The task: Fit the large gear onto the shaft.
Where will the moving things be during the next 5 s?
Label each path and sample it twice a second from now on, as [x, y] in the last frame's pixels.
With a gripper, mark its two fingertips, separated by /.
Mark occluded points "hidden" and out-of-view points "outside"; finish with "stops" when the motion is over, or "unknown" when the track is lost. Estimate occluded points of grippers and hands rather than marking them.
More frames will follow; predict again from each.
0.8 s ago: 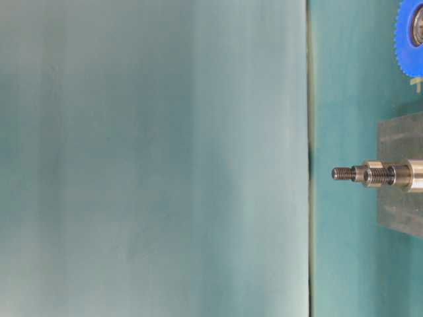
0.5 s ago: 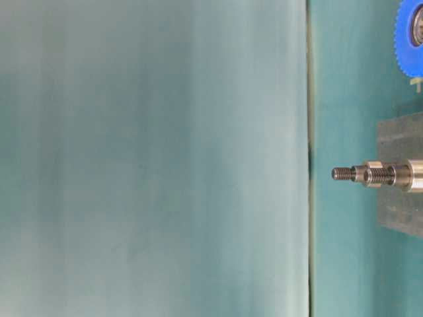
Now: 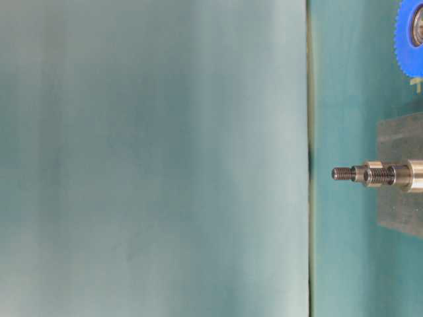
large blue gear: [422, 28] [422, 28] [422, 28] [422, 28] [422, 28] [396, 51] [333, 107] [301, 146] [316, 157] [331, 169] [347, 173]
left gripper: outside [329, 7]/[327, 2] [382, 18]/[379, 13] [418, 25]/[413, 19] [422, 25]/[420, 19] [395, 49]/[393, 43] [327, 105]/[322, 99] [293, 144]/[286, 137] [308, 156]/[300, 147] [322, 168]/[313, 158] [327, 172]/[316, 160]

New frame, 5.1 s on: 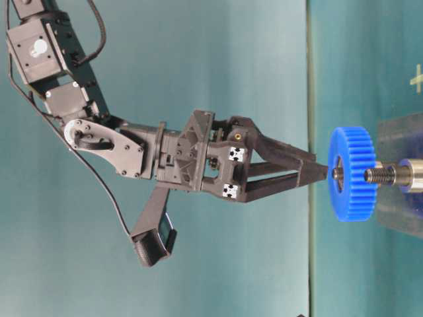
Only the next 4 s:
left gripper: [328, 172]/[316, 160] [342, 178]/[332, 168] [346, 178]/[337, 170] [296, 149]/[291, 143] [268, 112]/[267, 107] [257, 65]/[263, 54] [247, 28]/[255, 18] [254, 12]/[262, 5] [262, 8]/[269, 2]
right gripper: [300, 315]/[303, 316] [300, 316]/[303, 316] [301, 316]/[303, 316] outside [278, 308]/[286, 312] [276, 308]/[285, 311] [286, 307]/[294, 311] [296, 310]/[303, 314] [304, 313]/[310, 316]

